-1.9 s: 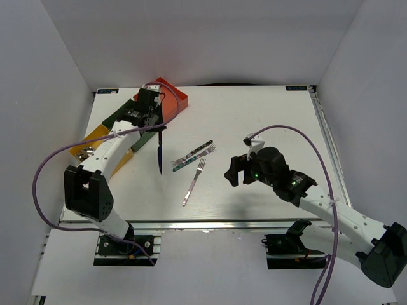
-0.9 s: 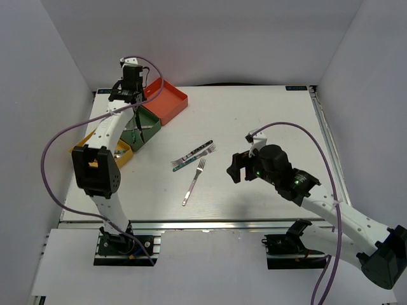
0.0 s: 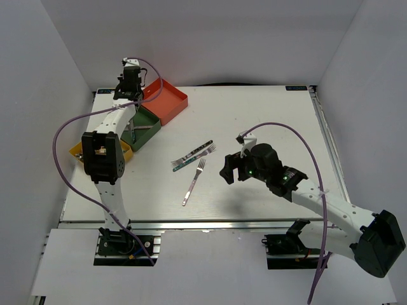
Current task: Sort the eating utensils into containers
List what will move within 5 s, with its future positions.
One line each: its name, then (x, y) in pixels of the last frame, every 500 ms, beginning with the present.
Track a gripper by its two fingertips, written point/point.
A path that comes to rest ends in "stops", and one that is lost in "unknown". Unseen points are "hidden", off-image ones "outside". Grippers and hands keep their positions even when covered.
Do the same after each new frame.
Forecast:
pink-handled fork: (194, 182) (194, 182) (194, 182) (194, 182) (196, 181) (198, 152) (175, 97) hidden hidden (162, 104) (162, 104)
robot's left gripper: (125, 93)/(127, 93) (121, 102)/(136, 101) (169, 115)/(189, 116) (180, 178)/(196, 182) (195, 186)/(195, 186) (200, 160)/(200, 160) (172, 90)/(172, 90) (160, 90)/(160, 90) (152, 95)/(164, 95) (157, 95)/(177, 96) (191, 166)/(200, 172)
robot's right gripper: (220, 172)/(237, 164) (220, 172)/(236, 164) (225, 169)/(243, 165) (227, 175)/(245, 171) (228, 175)/(246, 172) (234, 172)/(252, 169) (233, 174)/(251, 170) (234, 177)/(252, 172) stops

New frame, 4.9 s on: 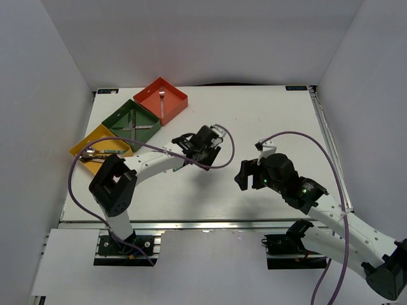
teal-handled fork: (195, 158) (195, 158) (195, 158) (194, 161) (206, 173) (181, 112) (162, 100) (161, 99) (160, 105) hidden (160, 105)
robot's left gripper: (199, 158)/(208, 164) (188, 157)/(198, 162) (191, 155)/(198, 158) (193, 160)/(197, 161) (205, 177)/(207, 178) (179, 101)/(181, 101) (159, 99)/(161, 99) (158, 91)/(160, 91) (149, 91)/(164, 89) (172, 95)/(192, 97) (182, 146)/(198, 150)
robot's right gripper: (235, 178)/(254, 173) (235, 183)/(252, 178) (235, 184)/(252, 179) (234, 185)/(251, 180) (233, 184)/(250, 179) (232, 182)/(248, 177) (230, 184)/(246, 179) (226, 187)/(242, 181) (225, 188)/(241, 182) (227, 185)/(243, 179) (232, 189)/(248, 183)

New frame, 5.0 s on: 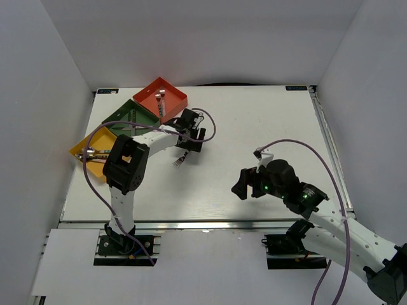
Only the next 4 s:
black-handled fork: (189, 150) (191, 150) (180, 117) (158, 77) (161, 88) (166, 101) stops
robot's left gripper: (182, 146)/(198, 150) (194, 146)/(194, 146) (182, 113)/(182, 113) (155, 82)/(156, 82) (160, 79)/(160, 79) (150, 88)/(168, 86) (98, 107)/(119, 94) (82, 164)/(103, 149) (86, 161)/(107, 147)
robot's right gripper: (232, 189)/(248, 183) (234, 191)/(251, 185) (230, 189)/(246, 184) (226, 194)/(241, 189) (225, 200)/(239, 195) (223, 195)/(239, 190) (245, 154)/(266, 152) (258, 160)/(280, 158) (257, 162)/(279, 160)

